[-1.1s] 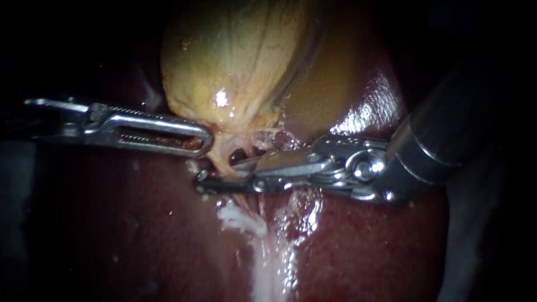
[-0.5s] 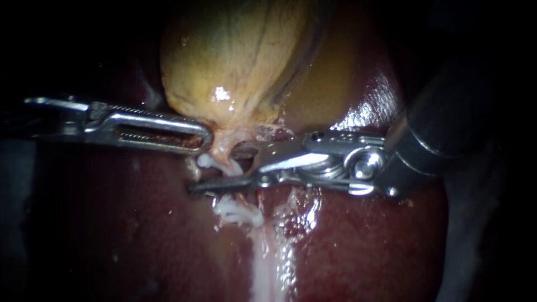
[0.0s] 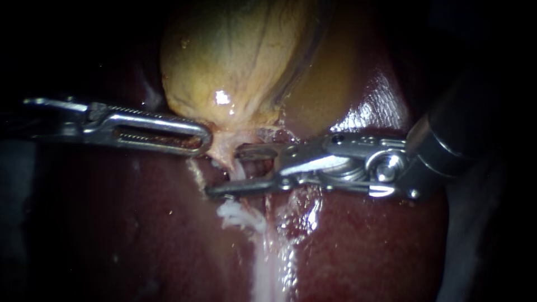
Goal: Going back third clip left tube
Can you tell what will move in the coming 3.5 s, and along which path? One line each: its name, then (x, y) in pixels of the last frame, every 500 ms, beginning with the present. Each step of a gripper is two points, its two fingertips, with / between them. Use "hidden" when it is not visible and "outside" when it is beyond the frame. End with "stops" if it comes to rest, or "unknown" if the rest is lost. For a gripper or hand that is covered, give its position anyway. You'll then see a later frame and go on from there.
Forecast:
white surgical clip: (230, 170) (229, 176) (221, 182) (220, 181) (220, 179) (223, 179) (230, 180) (238, 180)
pale cystic duct tube: (232, 180) (230, 180) (228, 180) (229, 181) (229, 181) (232, 181) (239, 182) (245, 183)
left gripper: (211, 139)/(208, 135) (210, 139)/(207, 135) (210, 139)/(207, 135) (209, 139)/(207, 135) (209, 139)/(207, 135) (214, 139)/(212, 135) (226, 138)/(224, 134) (238, 137)/(236, 133)
right gripper: (235, 151)/(206, 192) (242, 154)/(217, 194) (230, 165)/(202, 207) (229, 173)/(200, 219) (247, 168)/(231, 214) (269, 164)/(264, 211) (292, 157)/(292, 209) (316, 150)/(321, 206)

